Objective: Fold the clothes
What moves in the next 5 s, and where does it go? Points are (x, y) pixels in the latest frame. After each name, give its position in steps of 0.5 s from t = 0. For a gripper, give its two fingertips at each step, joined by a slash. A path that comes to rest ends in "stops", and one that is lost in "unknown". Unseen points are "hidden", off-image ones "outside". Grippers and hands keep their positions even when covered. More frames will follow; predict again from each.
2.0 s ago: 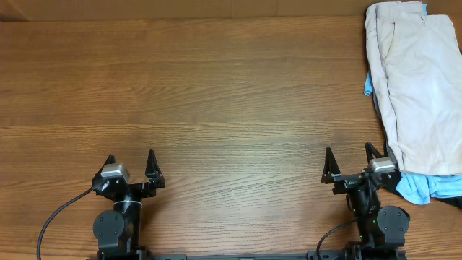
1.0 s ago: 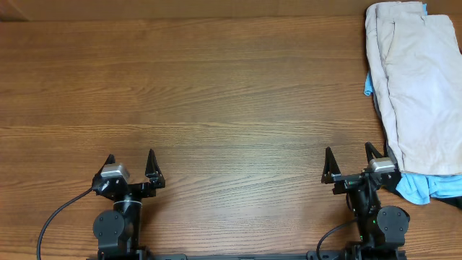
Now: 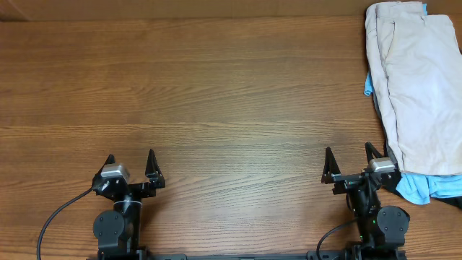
beige shorts: (419, 90) (419, 90) (419, 90) (419, 90) (419, 90) (419, 90) (419, 90) (419, 90) (419, 90) (419, 90) (402, 90)
robot's left gripper: (114, 156)/(150, 150) (114, 156)/(150, 150) (112, 156)/(150, 151) (103, 152)/(144, 147) (112, 145)/(154, 146) (129, 99)/(166, 103) (132, 62)/(167, 64) (128, 59)/(163, 60) (124, 71)/(160, 69) (122, 68)/(158, 66) (120, 62)/(157, 61)
robot's right gripper: (328, 148)/(365, 143) (328, 148)/(365, 143) (328, 148)/(365, 143) (329, 147)/(367, 143) (338, 140)/(379, 138) (342, 109)/(382, 111) (342, 49)/(382, 52) (376, 47)/(408, 55) (378, 60)/(403, 66) (394, 72)/(405, 76) (397, 71)/(398, 71)

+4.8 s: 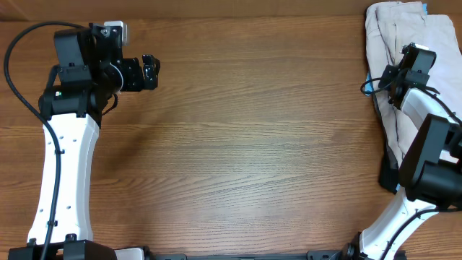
beige shorts: (419, 90) (378, 90) (334, 101) (290, 117) (290, 117) (288, 116) (275, 109) (260, 101) stops
robot's left gripper: (121, 64)/(157, 63) (120, 59)/(157, 59) (109, 62)/(146, 59) (145, 76)/(177, 77) (168, 87)/(196, 90) (193, 84)/(200, 86) (173, 39)/(181, 40) (165, 75)/(195, 78) (182, 145)/(206, 145) (198, 157)/(219, 154) (194, 168)/(213, 166)
robot's right gripper: (398, 75)/(399, 76) (350, 50)/(351, 50) (196, 110)/(222, 98) (269, 62)/(302, 63) (288, 62)/(321, 63) (291, 62)/(319, 63) (292, 62)/(320, 63) (289, 60)/(322, 61) stops

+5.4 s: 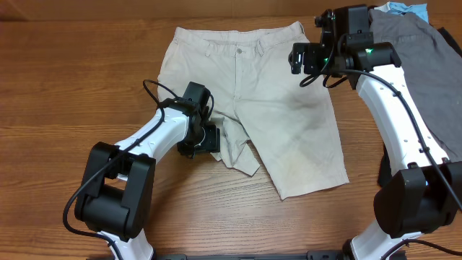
beige shorts: (260, 101) (260, 101) (255, 105) (248, 116) stops
robot's left gripper: (198, 150)/(218, 148) (205, 150)/(213, 149) (181, 165)/(181, 165) (158, 177)/(158, 177) (129, 161)/(167, 156) (145, 69)/(179, 61) (146, 60)/(180, 53) (146, 72)/(180, 70) (146, 68)/(181, 67) (146, 53)/(181, 55) (156, 56)/(185, 60)
robot's right gripper: (290, 59)/(323, 60) (290, 59)/(323, 60) (290, 59)/(323, 60) (290, 60)/(323, 60) (291, 71)/(324, 72) (268, 101)/(297, 101) (264, 109)/(292, 113) (267, 117)/(294, 120) (264, 130)/(290, 131) (288, 105)/(312, 112) (284, 91)/(315, 94)

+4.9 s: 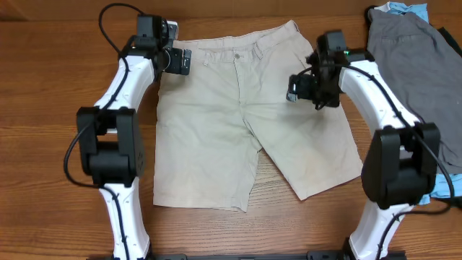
beige shorts: (249, 118) (250, 117) (227, 126) (218, 130) (209, 135) (204, 137) (206, 134) (236, 120) (243, 118) stops
robot's left gripper: (157, 56)/(187, 60) (173, 57)/(177, 58) (136, 92)/(136, 92) (94, 134)/(119, 123) (78, 72)/(108, 59) (102, 63)/(131, 56) (102, 62)/(131, 54) (101, 51)/(130, 43) (139, 19)/(174, 23) (184, 48)/(210, 55) (199, 56)/(200, 56)
robot's right gripper: (287, 97)/(316, 101) (286, 86)/(317, 89) (286, 86)/(316, 89) (295, 92)/(327, 102) (309, 116)/(335, 127) (314, 125)/(325, 131) (314, 95)/(315, 95) (342, 69)/(347, 71) (334, 45)/(362, 59) (320, 47)/(348, 60) (320, 48)/(348, 60)

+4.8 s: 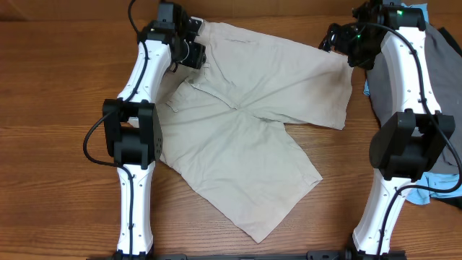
beige shorts: (243, 118) (242, 117) (224, 100) (223, 100) (223, 100) (223, 100) (231, 100) (244, 100) stops
robot's left gripper: (192, 55)/(204, 58) (196, 51)/(196, 51) (147, 26)/(170, 31) (117, 47)/(153, 46) (105, 28)/(146, 24) (88, 23)/(133, 19) (88, 23)/(132, 19) (88, 23)/(133, 19) (90, 20)/(134, 15) (83, 32)/(133, 25) (117, 96)/(156, 83)
robot's right gripper: (320, 47)/(348, 60) (320, 48)/(348, 61) (319, 48)/(348, 61) (315, 58)/(347, 71) (284, 98)/(318, 105) (286, 135)/(313, 139) (301, 136)/(307, 137) (317, 121)/(337, 129) (331, 74)/(361, 88) (347, 99)/(381, 117) (306, 134)/(340, 157)

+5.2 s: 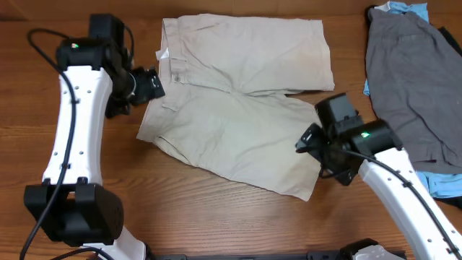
beige shorts: (244, 100) (244, 100) (244, 100) (244, 100) (245, 99) (247, 97) (249, 94) (250, 91) (248, 89) (241, 89) (234, 89)
robot's left gripper: (128, 112)/(160, 96) (149, 152)/(164, 133) (149, 149)/(160, 129) (159, 135)/(160, 134) (160, 134)/(160, 134) (161, 120)/(161, 120) (161, 120)/(161, 120) (161, 121)/(161, 121) (163, 132)/(163, 131) (148, 134)/(149, 134) (139, 120)/(139, 120)
robot's right gripper: (304, 148)/(334, 172) (304, 156)/(330, 183) (304, 154)/(329, 181) (299, 159)/(324, 186) (309, 164)/(321, 198) (300, 169)/(317, 199) (291, 180)/(309, 206) (296, 189)/(296, 189) (329, 145)/(329, 145) (344, 137)/(344, 137) (330, 85)/(330, 85)

